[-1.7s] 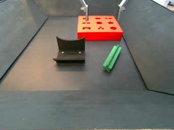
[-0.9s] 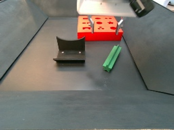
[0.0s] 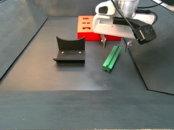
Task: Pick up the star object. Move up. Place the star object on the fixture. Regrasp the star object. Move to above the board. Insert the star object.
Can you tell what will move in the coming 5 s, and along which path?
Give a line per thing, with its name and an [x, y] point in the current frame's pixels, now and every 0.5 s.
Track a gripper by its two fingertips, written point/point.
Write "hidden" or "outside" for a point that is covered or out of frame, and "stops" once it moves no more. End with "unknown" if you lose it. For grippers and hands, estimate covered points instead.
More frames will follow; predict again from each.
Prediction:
green star peg: [112, 58] [112, 58] [111, 58] [111, 59] [113, 57] [114, 50] [114, 42] [113, 33] [113, 23] [107, 18] [95, 18]
gripper: [105, 48]/[124, 51] [108, 52]/[119, 54] [109, 52]/[117, 54] [109, 53]/[117, 55] [110, 52]/[118, 54] [111, 44]/[120, 46] [112, 35]/[122, 37] [115, 21]/[126, 23] [111, 14]/[121, 16] [100, 14]/[110, 16] [89, 14]/[100, 16]

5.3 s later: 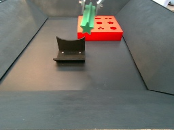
green star peg: [88, 18] [80, 16] [73, 17] [72, 17] [72, 22] [72, 34] [72, 40] stops
gripper: [83, 13]/[94, 15] [75, 10]/[85, 11] [68, 9]/[78, 9] [67, 7]/[76, 7] [67, 9]/[77, 9] [68, 25]/[76, 25] [63, 32]/[81, 32] [60, 18]/[81, 19] [57, 4]/[79, 3] outside outside

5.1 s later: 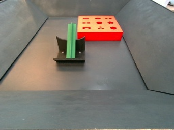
green star peg: [71, 41] [71, 41] [71, 41] [71, 41] [71, 41] [71, 41] [71, 41] [71, 41] [71, 40] [75, 28] [78, 14]
gripper: outside outside outside outside outside [57, 2]/[80, 0] [59, 19]/[80, 18] [61, 33]/[80, 32] [68, 35]/[76, 35] [71, 24]/[80, 24] [73, 9]/[83, 8]

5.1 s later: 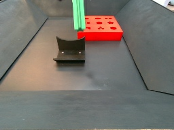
green star peg: [79, 11] [85, 1] [92, 0] hidden hidden [106, 1] [111, 5] [110, 7] [111, 9] stops
gripper: [73, 5]/[84, 5] outside outside outside outside outside outside outside [108, 0]/[115, 0] stops

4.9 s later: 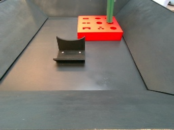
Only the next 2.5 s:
green star peg: [110, 9] [110, 10] [109, 10] [110, 11] [110, 12] [111, 13]
gripper: [108, 1]/[115, 1] [110, 2]/[117, 2] [108, 1]/[114, 2] [109, 2]/[115, 3] [109, 7]/[115, 9] [109, 11]/[114, 13]

